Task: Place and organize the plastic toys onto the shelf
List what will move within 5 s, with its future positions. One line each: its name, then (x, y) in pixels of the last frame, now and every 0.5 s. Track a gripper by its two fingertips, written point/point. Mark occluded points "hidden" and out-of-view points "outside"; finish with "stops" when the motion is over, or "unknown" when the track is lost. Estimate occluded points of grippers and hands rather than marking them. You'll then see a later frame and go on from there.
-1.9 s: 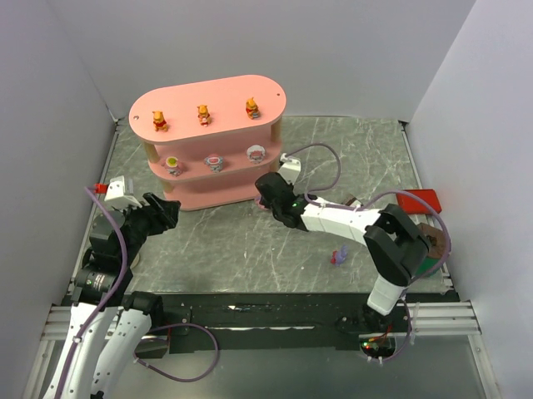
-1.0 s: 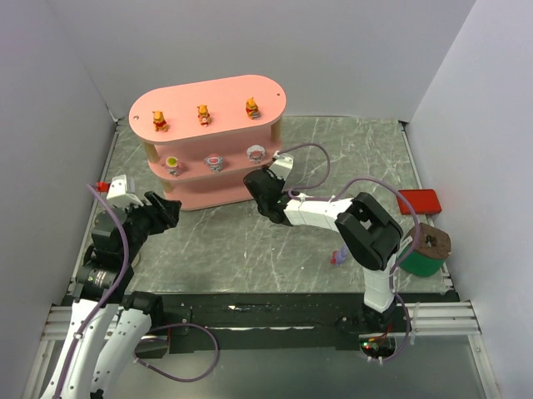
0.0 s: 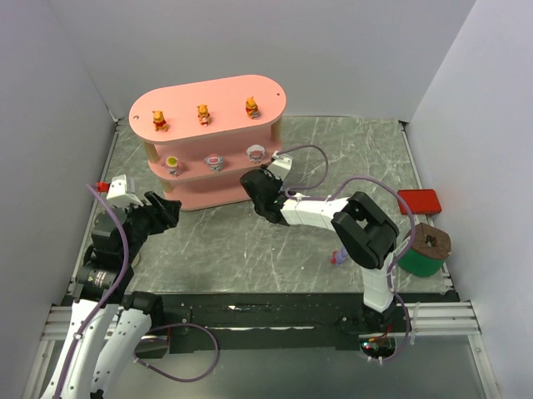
long-eared purple bunny toy on pink base: hidden hidden hidden hidden hidden hidden (285, 204) hidden hidden (239, 227) (239, 227)
robot's right gripper: (261, 180)/(268, 182) (260, 180)/(269, 183) (254, 180)/(271, 185) (256, 179)/(276, 186) (268, 186)/(290, 191) (274, 202)/(295, 202) (275, 206)/(291, 206) (249, 227)/(266, 226) (232, 235)/(258, 232) (238, 243)/(258, 232) (238, 246)/(255, 231)

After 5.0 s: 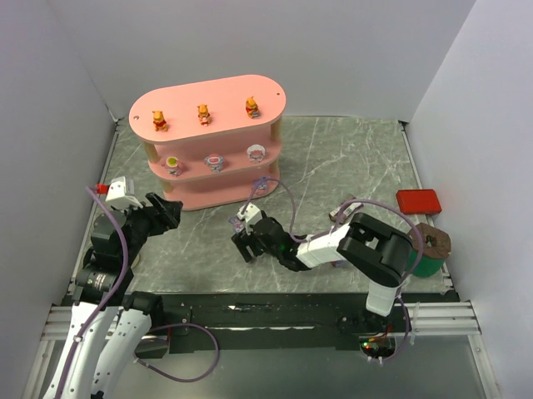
long-eared purple bunny toy on pink base: (239, 227) (239, 227) (235, 222) (233, 211) (230, 205) (233, 208) (233, 209) (231, 209) (229, 207) (227, 199) (222, 187)
robot's right gripper: (238, 246)/(255, 231) (240, 245)/(253, 230) (238, 238)/(248, 227) (235, 226)/(247, 217) (232, 215)/(242, 209) (230, 210)/(236, 207) (228, 223)/(246, 212) (228, 227)/(245, 217) (227, 224)/(242, 216) (223, 213)/(239, 206) (218, 202)/(234, 196)

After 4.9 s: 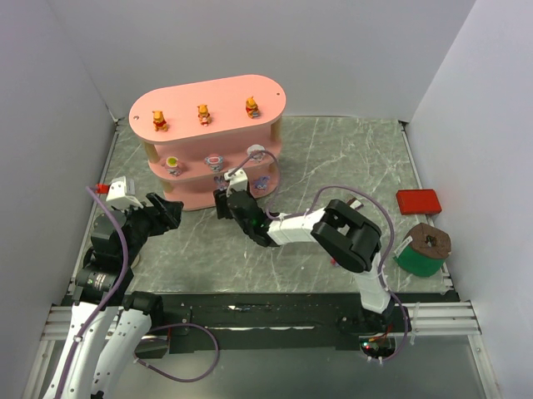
robot's left gripper: (160, 207)/(181, 202) (159, 207)/(181, 202) (159, 207)/(181, 202) (159, 207)/(181, 202) (159, 207)/(181, 202) (159, 207)/(181, 202) (159, 207)/(181, 202) (159, 207)/(181, 202) (159, 207)/(181, 202) (159, 207)/(181, 202) (184, 209)/(196, 205)
robot's right gripper: (217, 201)/(234, 195) (217, 203)/(233, 198) (217, 200)/(234, 197) (217, 199)/(236, 196) (217, 199)/(237, 195) (221, 204)/(238, 200) (224, 202)/(235, 200) (216, 202)/(234, 197) (214, 204)/(230, 200) (216, 206)/(233, 201) (246, 205)/(263, 203)

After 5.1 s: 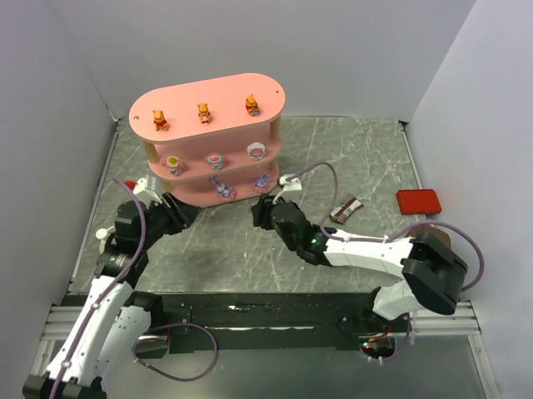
robot's left gripper: (191, 211)/(200, 208) (226, 215)/(227, 214) (229, 204)/(229, 204) (231, 197)/(231, 197) (225, 195)/(225, 195) (225, 199)/(225, 199) (228, 207)/(228, 207) (229, 203)/(229, 203) (223, 200)/(223, 200) (216, 198)/(216, 198) (216, 196)/(216, 196)
robot's right gripper: (253, 207)/(268, 206) (268, 219)/(281, 219) (274, 224)/(287, 225) (278, 225)/(290, 225) (278, 225)/(291, 226) (278, 226)/(290, 226) (279, 227)/(290, 228) (281, 229)/(292, 230) stops

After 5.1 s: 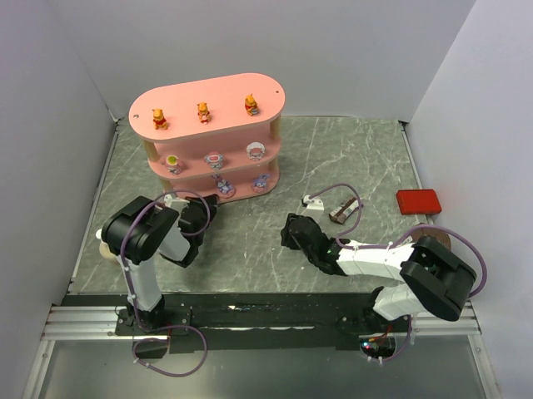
purple bunny toy with red trim: hidden hidden hidden (339, 256) (338, 259) (336, 260) (330, 262) (319, 262) (301, 267) stops
robot's left gripper: (215, 194)/(215, 194) (215, 189)/(215, 189) (204, 192)/(204, 192) (198, 195)/(203, 183) (190, 212)/(202, 194) (196, 219)/(211, 203) (202, 220)/(218, 206) (217, 228)/(235, 217) (236, 234)/(254, 229) (253, 250)/(271, 241) (231, 233)/(249, 223)
robot's right gripper: (282, 231)/(293, 232) (283, 232)/(294, 233) (287, 228)/(303, 230) (311, 220)/(337, 228) (325, 232)/(350, 243) (324, 243)/(348, 256) (318, 246)/(336, 257) (311, 247)/(325, 254) (299, 239)/(313, 246) (297, 236)/(320, 237) (286, 268)/(307, 256)

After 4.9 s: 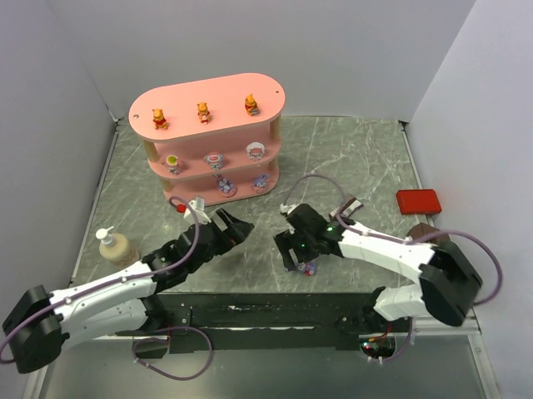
purple bunny toy with red trim: (301, 267) (296, 265) (270, 248) (243, 226) (239, 222) (235, 219) (233, 216) stops
robot's left gripper: (234, 235)/(252, 225) (219, 230)/(237, 220) (207, 232)/(224, 220) (201, 235)/(219, 223) (201, 237)/(220, 224) (200, 237)/(220, 224) (202, 235)/(221, 222) (207, 238)/(227, 225) (226, 210)/(243, 200) (228, 215)/(236, 211) (232, 214)/(237, 212)
robot's right gripper: (286, 265)/(308, 254) (291, 269)/(299, 263) (258, 244)/(266, 239) (236, 229)/(245, 224) (230, 221)/(239, 217) (231, 222)/(241, 218) (234, 233)/(252, 225) (243, 224)/(261, 217) (270, 223)/(286, 223) (289, 228)/(304, 229) (289, 231)/(303, 232)

